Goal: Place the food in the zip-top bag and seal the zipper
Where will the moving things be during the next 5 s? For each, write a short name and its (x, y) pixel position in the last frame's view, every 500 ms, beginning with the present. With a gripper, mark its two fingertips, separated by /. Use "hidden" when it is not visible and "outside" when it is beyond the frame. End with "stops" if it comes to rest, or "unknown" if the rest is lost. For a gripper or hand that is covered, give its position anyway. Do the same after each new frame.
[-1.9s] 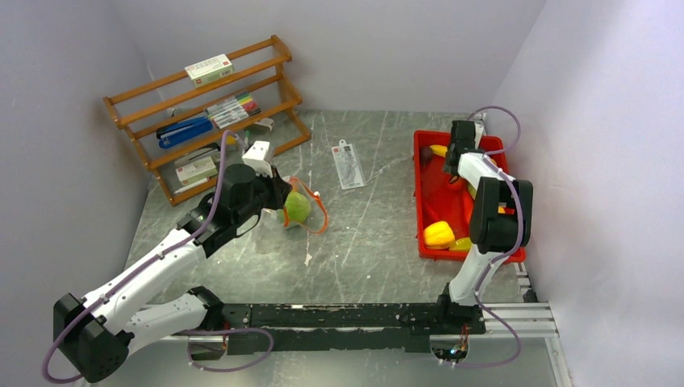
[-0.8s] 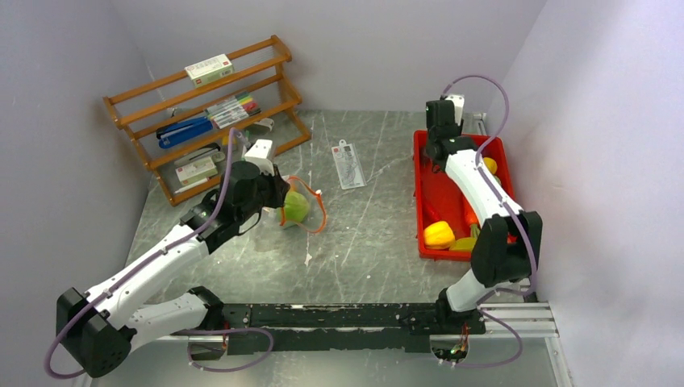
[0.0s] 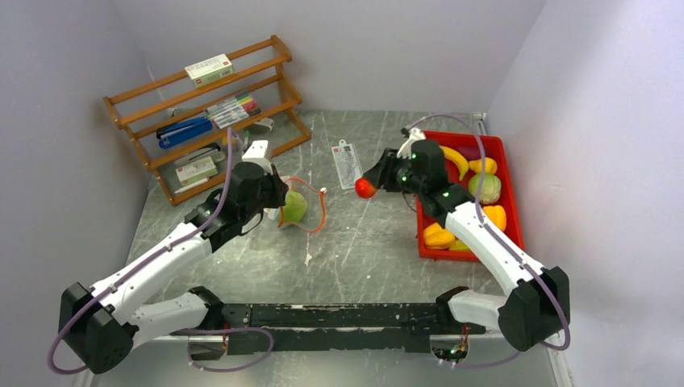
red tomato: (366, 187) (329, 202) (307, 211) (300, 211) (293, 213) (287, 216) (282, 218) stops
robot's right gripper: (365, 175)/(374, 175) (329, 190)/(337, 190) (308, 198)/(315, 198) (302, 198)/(309, 199) (294, 200)/(301, 202) (285, 207)/(294, 209) (283, 200)/(299, 201) (307, 183)/(328, 181) (396, 147)/(415, 151) (425, 151)/(441, 157) (425, 150)/(440, 156)

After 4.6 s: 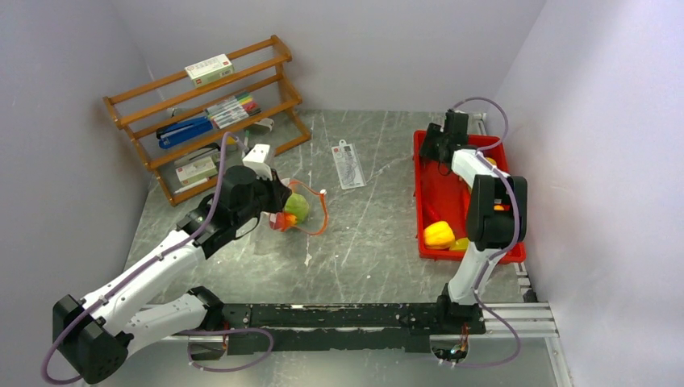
dark purple plum: (426, 154) (426, 154) (426, 154) (426, 154) hidden hidden hidden hidden hidden hidden (306, 214)
robot's right gripper: (421, 151)/(438, 156) (425, 151)/(440, 156) (419, 152)/(435, 157) (421, 153)/(435, 157) (428, 147)/(442, 152) (393, 150)/(409, 151) (343, 182)/(356, 177) (302, 218)/(314, 210) (292, 207)/(306, 200) (283, 198)/(299, 190) (290, 199)/(308, 190)

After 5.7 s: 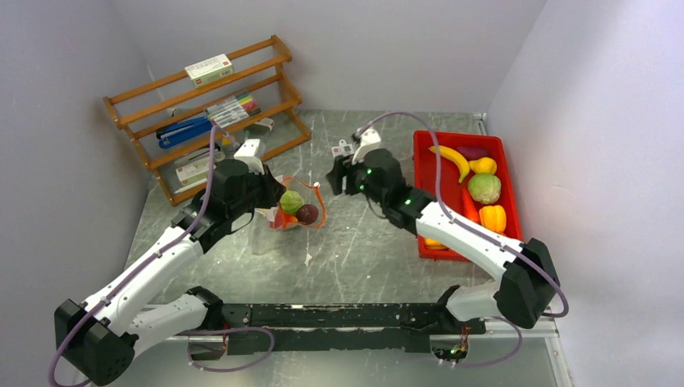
red chili pepper: hidden (432, 210) (432, 210) (432, 210) (432, 210) (432, 209) (432, 208) (432, 206) (436, 194) (439, 177) (401, 147)
robot's left gripper: (282, 187)/(284, 187) (283, 187)/(285, 187) (287, 189)/(288, 189) (292, 195)/(294, 195) stops
robot's right gripper: (328, 175)/(347, 169) (397, 157)/(413, 157) (431, 170)/(447, 173) (455, 176)/(474, 183) (440, 192)/(455, 198) (435, 203)/(451, 207) (427, 210)/(443, 213) (431, 207)/(440, 209) (437, 202)/(445, 203) (441, 188)/(449, 189) (403, 163)/(411, 162)

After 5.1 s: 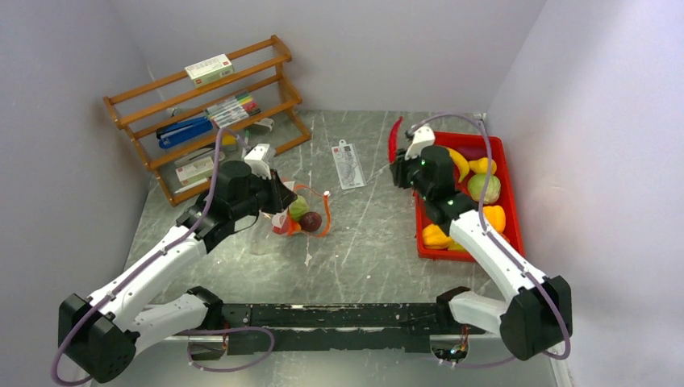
red chili pepper: (393, 142) (334, 181) (314, 212) (308, 214) (302, 215) (303, 208) (305, 204) stops
robot's right gripper: (392, 165)/(400, 164) (342, 204)/(348, 198) (332, 239)/(335, 232) (330, 248)/(332, 241) (310, 226)/(314, 220) (302, 214)/(307, 210) (298, 210)/(307, 208) (310, 201)/(326, 198) (332, 212)/(343, 210) (326, 217)/(338, 218) (330, 228)/(331, 229)

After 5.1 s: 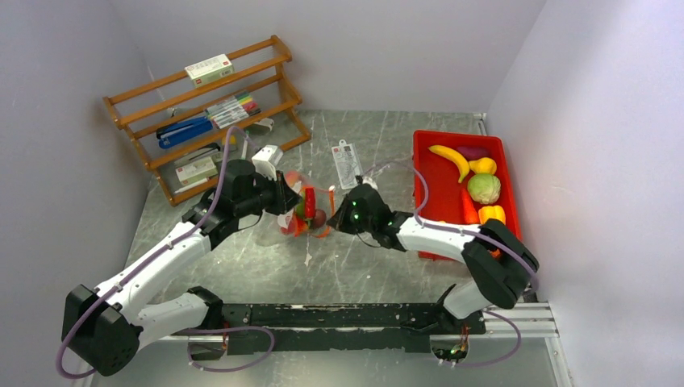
clear zip-top bag with orange zipper: (298, 208) (310, 206) (322, 205) (322, 203) (322, 200) stops
light green cabbage: (302, 208) (315, 211) (329, 216) (330, 216) (329, 217) (329, 217) (328, 217) (326, 215) stops
red tomato: (293, 223) (304, 224) (314, 226) (312, 224) (309, 221) (308, 222) (307, 224) (303, 225) stops
dark purple plum: (317, 218) hidden hidden hidden (312, 192) (311, 193) (310, 193) stops
pinkish-orange peach: (293, 182) (314, 191) (336, 201) stops
robot's left gripper: (300, 198)/(302, 198) (302, 193)/(304, 193) (304, 196)/(306, 196) (299, 189)/(300, 189) (299, 182)/(301, 183) (300, 184)/(302, 184) (299, 187)/(301, 188) (298, 192)/(299, 193) stops
robot's right gripper: (328, 221)/(329, 221) (315, 185)/(316, 185) (307, 187)/(308, 187) (323, 189)/(327, 189) (368, 143)/(386, 145) (435, 145)/(454, 149) (455, 159)/(473, 162) (450, 169)/(465, 170) (459, 199)/(476, 200) (460, 206)/(474, 206) (461, 203)/(470, 203)

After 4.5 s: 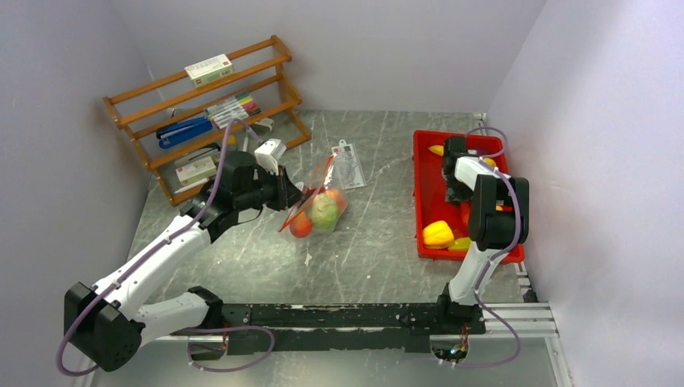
clear zip-top bag with orange zipper: (316, 199) (317, 199) (320, 201) (323, 202) (323, 201) (325, 203) stops
light green cabbage: (324, 212) (324, 212) (327, 215) (330, 218) (329, 217) (332, 219) stops
red tomato: (300, 224) (301, 224) (304, 223) (306, 221) (305, 219) (309, 219) stops
dark purple plum: (307, 196) (307, 197) (309, 195) (313, 193) (315, 190) (320, 190) (322, 191) (324, 192) hidden hidden hidden
orange carrot with green top: (468, 211) (464, 208) (450, 186) (434, 160) (397, 150) (361, 163) (342, 177) (330, 188) (327, 195) (325, 201) (323, 204)
robot's left gripper: (303, 195)/(305, 196) (301, 193)/(303, 193) (300, 185)/(301, 186) (301, 181)/(303, 181) (303, 180)/(305, 180) (306, 179)/(307, 180) (309, 178)/(311, 178) (311, 180)/(313, 181) stops
robot's right gripper: (460, 206)/(474, 206) (461, 203)/(470, 204) (454, 180)/(464, 182) (435, 147)/(444, 150) (396, 137)/(403, 140) (362, 146)/(368, 149) (330, 164)/(337, 166) (320, 185)/(327, 176) (319, 201)/(321, 190) (326, 202)/(328, 192) (327, 206)/(329, 188)

